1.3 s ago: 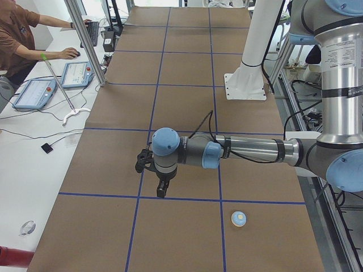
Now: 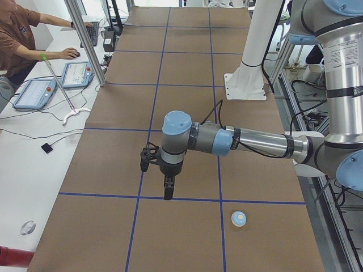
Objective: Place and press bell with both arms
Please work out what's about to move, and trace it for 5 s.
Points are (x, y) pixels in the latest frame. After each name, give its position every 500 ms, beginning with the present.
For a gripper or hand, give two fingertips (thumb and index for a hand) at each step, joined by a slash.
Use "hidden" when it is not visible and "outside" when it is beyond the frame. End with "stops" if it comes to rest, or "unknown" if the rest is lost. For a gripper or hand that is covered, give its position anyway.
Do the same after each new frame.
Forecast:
robot's left gripper: (167, 199)/(168, 180) (174, 197)/(166, 182) (189, 196)/(174, 186) (206, 196)/(187, 193) (220, 198)/(200, 201) (230, 204)/(212, 213) (234, 205)/(219, 216) (231, 203)/(217, 215) (233, 209)/(220, 221) (237, 213)/(224, 226) (240, 213)/(228, 227)
robot's right gripper: (186, 8)/(186, 5) (186, 8)/(186, 4) (190, 9)/(190, 5) (189, 6)/(189, 2) (183, 7)/(182, 3) (180, 8)/(179, 4) stops

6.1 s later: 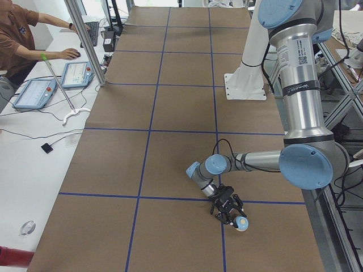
blue call bell: (241, 224) (248, 229) (241, 231) (221, 227) (188, 216) (156, 202) (150, 171) (147, 139) (147, 113) (152, 96) (158, 81)
hand on the left: (75, 52)/(80, 54) (75, 52)/(80, 54) (75, 52)/(80, 54) (75, 51)/(79, 54) (74, 49)/(78, 53) (71, 46)/(74, 49) (58, 50)/(61, 53) (46, 57)/(49, 59) (37, 61)/(41, 63) stops
hand on the right: (85, 31)/(90, 29) (78, 38)/(82, 39) (76, 39)/(80, 41) (76, 39)/(80, 40) (75, 38)/(79, 40) (75, 37)/(79, 38) (64, 42)/(67, 43) (51, 47)/(54, 49) (42, 51)/(44, 54) (39, 54)/(42, 56) (36, 58)/(40, 58)
robot's left gripper: (245, 218)/(238, 227) (252, 223)/(245, 233) (251, 225)/(241, 234) (229, 230)/(216, 235) (195, 225)/(181, 224) (160, 203)/(149, 198) (137, 171)/(131, 162) (135, 138)/(132, 129) (148, 113)/(149, 105) (152, 95)/(156, 88) (156, 83)/(161, 78)

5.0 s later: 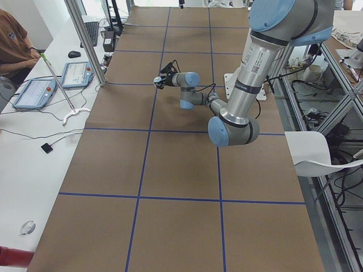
blue call bell: (158, 81) (159, 79) (161, 80) (164, 81) (165, 82) (166, 83) (166, 83) (166, 83) (167, 84) hidden hidden
robot's left gripper: (156, 83)/(161, 78) (157, 81)/(162, 76) (159, 81)/(164, 76) (162, 83)/(167, 78) (163, 84)/(168, 79) (164, 84)/(169, 79) (164, 84)/(169, 79) (164, 84)/(169, 78) (164, 83)/(170, 77) (162, 77)/(170, 69) (152, 76)/(160, 68)
robot's right gripper: (183, 11)/(184, 6) (182, 12)/(183, 7) (182, 12)/(183, 8) (182, 13)/(183, 8) (182, 13)/(183, 8) (182, 13)/(183, 8) (182, 13)/(183, 8) (182, 13)/(183, 8) (182, 13)/(183, 8) (180, 12)/(181, 8) (175, 13)/(175, 9)

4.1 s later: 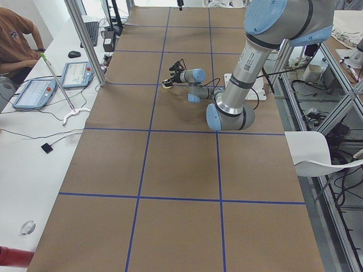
robot's left gripper: (164, 82)/(170, 75) (161, 77)/(168, 68) (149, 77)/(156, 68) (135, 89)/(142, 79) (130, 101)/(136, 89) (132, 110)/(137, 96) (138, 113)/(143, 99) stops
robot's right gripper: (182, 13)/(183, 8) (178, 12)/(179, 7) (174, 15)/(173, 11) (169, 27)/(169, 22) (167, 41)/(168, 36) (166, 60)/(166, 54) (165, 72)/(166, 66) (165, 78)/(165, 72) (166, 77)/(166, 76) stops

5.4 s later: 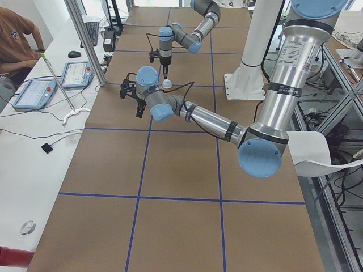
hand on the left: (37, 60)/(39, 62) (37, 60)/(39, 62) (37, 60)/(39, 62) (37, 60)/(38, 62) (37, 60)/(38, 62) (36, 60)/(38, 62) (27, 49)/(27, 50) (12, 30)/(8, 30) (3, 17)/(1, 13) (24, 38)/(25, 40) (39, 52)/(43, 58)
robot's left gripper: (140, 114)/(144, 99) (140, 114)/(144, 99) (140, 114)/(144, 99) (139, 114)/(144, 99) (139, 115)/(144, 99) (137, 124)/(141, 107) (134, 152)/(141, 134) (138, 175)/(147, 157) (147, 187)/(154, 168) (151, 189)/(158, 170) (159, 195)/(165, 176)
robot's right gripper: (166, 79)/(166, 79) (166, 80)/(166, 80) (167, 81)/(167, 81) (164, 79)/(164, 79) (160, 70)/(161, 70) (165, 55)/(165, 50) (170, 37)/(168, 31) (173, 31)/(172, 24) (170, 20)/(170, 13) (173, 6)/(173, 1) (181, 7)/(180, 2)

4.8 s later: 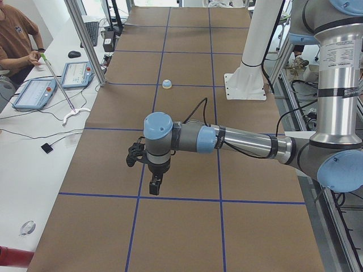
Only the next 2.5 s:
hand on the left: (37, 52)/(41, 57) (41, 53)/(46, 59) (44, 53)/(51, 62) stops
robot's left gripper: (156, 193)/(163, 173) (163, 199)/(168, 179) (167, 201)/(172, 181) stops

